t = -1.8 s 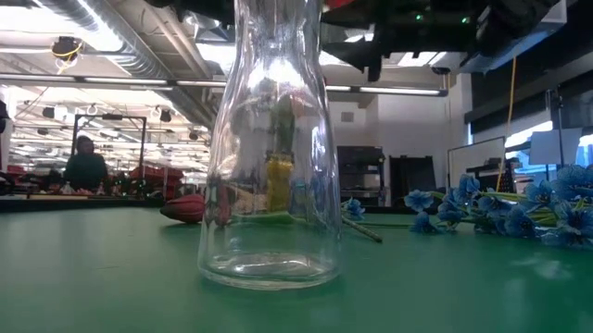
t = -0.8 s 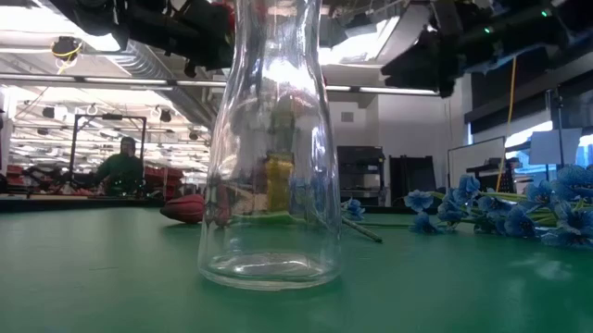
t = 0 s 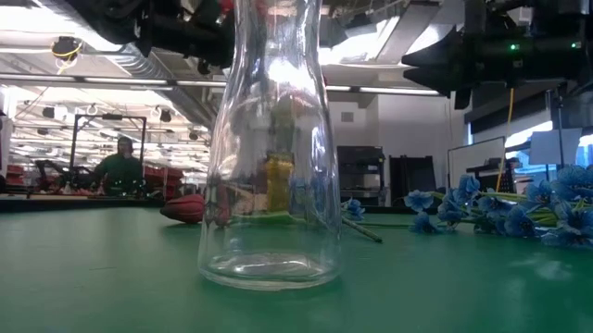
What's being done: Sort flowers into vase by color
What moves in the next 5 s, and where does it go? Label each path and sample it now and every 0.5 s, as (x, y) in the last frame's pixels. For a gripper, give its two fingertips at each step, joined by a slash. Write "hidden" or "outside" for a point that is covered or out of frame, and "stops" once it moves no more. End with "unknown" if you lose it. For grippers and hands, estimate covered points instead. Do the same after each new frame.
red tulip: (267, 60) (272, 81) (273, 109) (272, 128) (271, 134) stops
robot's left gripper: (260, 58)/(260, 58) (270, 81)/(270, 81) (275, 108)/(275, 108) (270, 121)/(274, 121) (252, 104)/(262, 103) (227, 50)/(227, 31) (218, 25)/(211, 5) (201, 45)/(192, 22) stops
robot's right gripper: (400, 60)/(402, 74) (399, 62)/(401, 76) (399, 62)/(401, 76) (399, 68)/(401, 82) (399, 68)/(401, 82) (398, 66)/(400, 80) (381, 93)/(385, 101) (500, 115)/(493, 124) (591, 155)/(573, 165) outside/(587, 203) outside

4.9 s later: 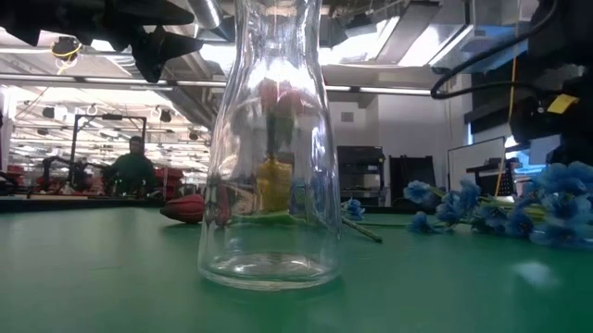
blue flower bunch: (512, 208) (504, 198) (459, 121) hidden hidden hidden hidden (278, 3) (258, 111) (252, 116) (254, 111)
robot's left gripper: (201, 44)/(193, 20) (201, 44)/(193, 20) (201, 44)/(193, 20) (202, 43)/(193, 20) (203, 47)/(196, 25) (204, 55)/(200, 33) (203, 56)/(201, 33) (203, 57)/(200, 34) (203, 57)/(200, 34) stops
robot's right gripper: outside/(591, 223) outside (512, 151)/(511, 151) outside outside outside outside outside outside outside outside

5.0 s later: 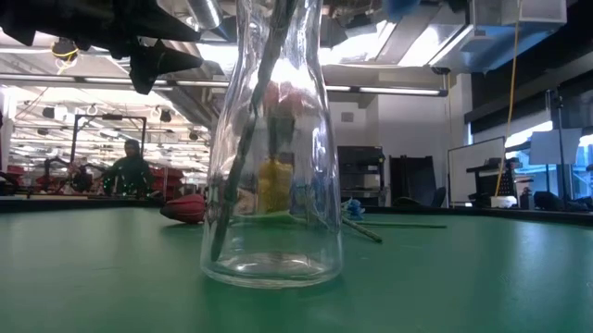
blue flower bunch: (324, 207) (324, 207) (324, 207) (324, 207) (334, 199) (334, 94) (339, 60) (345, 25) (350, 11) stops
robot's left gripper: (202, 62)/(199, 39) (202, 61)/(199, 38) (201, 64)/(198, 42) (201, 65)/(199, 42) (201, 65)/(199, 43) (200, 68)/(198, 46) (209, 8)/outside outside outside outside outside
robot's right gripper: outside (366, 119)/(390, 132) (318, 181)/(346, 195) (300, 196)/(329, 212) (312, 195)/(320, 199) (332, 96)/(332, 96) outside outside outside stops

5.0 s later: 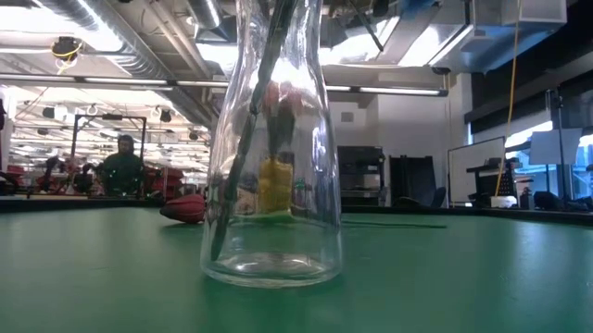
blue flower bunch: (350, 11) (351, 12) (352, 16) (345, 23) (301, 5) hidden hidden (255, 5) (253, 31) (254, 61) (264, 84)
robot's right gripper: outside outside outside outside outside outside/(386, 3) outside/(387, 20) stops

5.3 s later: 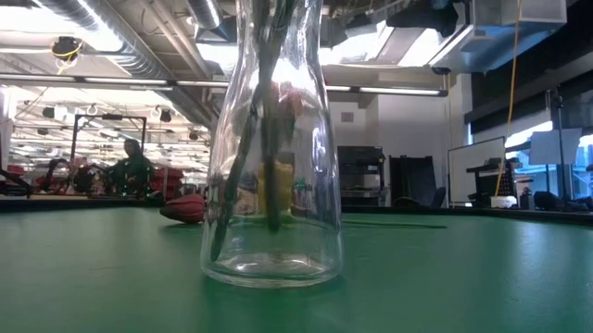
blue flower bunch: (267, 106) (265, 113) (262, 120) (260, 125) stops
red tulip: (264, 215) (264, 215) (264, 215) (264, 215) (264, 215) (264, 215) (264, 215) (268, 214) (287, 212) (301, 131) (298, 65)
robot's left gripper: outside outside (164, 16)/outside (168, 12)/outside (178, 66)/(165, 34) (186, 42)/(169, 7) (180, 71)/(164, 39) (181, 71)/(166, 38) (181, 67)/(166, 33) (182, 21)/outside (203, 8)/outside
robot's right gripper: outside/(386, 25) outside/(386, 25) outside/(387, 30) (376, 104)/(375, 112) (340, 142)/(341, 151) (311, 179)/(313, 188) (326, 197)/(328, 205) (353, 225)/(354, 227) (362, 230)/(362, 229) (337, 148)/(337, 148) (314, 59)/(314, 59)

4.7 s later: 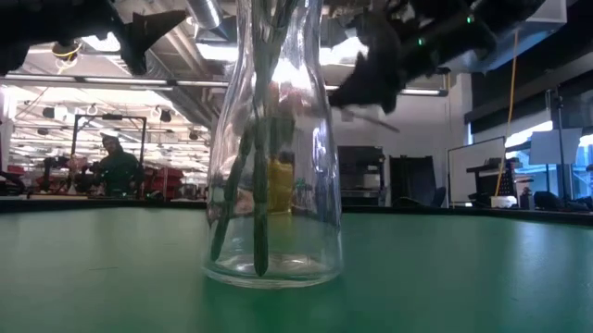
red tulip: (301, 91) (296, 47) (295, 39) (295, 39) (292, 37) (282, 25) (278, 36) (279, 67) (280, 102) (280, 127) (281, 135)
robot's left gripper: (185, 12)/outside (223, 24)/outside (275, 23)/outside (279, 39)/(284, 20) (281, 32)/(282, 31) (247, 32)/(247, 31) (237, 39)/(237, 39) (259, 61)/(259, 61) (264, 79)/(264, 79) (272, 105)/(272, 105) (267, 112)/(268, 112)
robot's right gripper: (326, 107)/(326, 107) (312, 49)/(312, 49) (311, 45)/(311, 45) (311, 43)/(311, 43) (311, 44)/(311, 47) (345, 22)/(349, 42) (358, 45)/(366, 56) (359, 48)/(366, 58) (357, 60)/(365, 68) stops

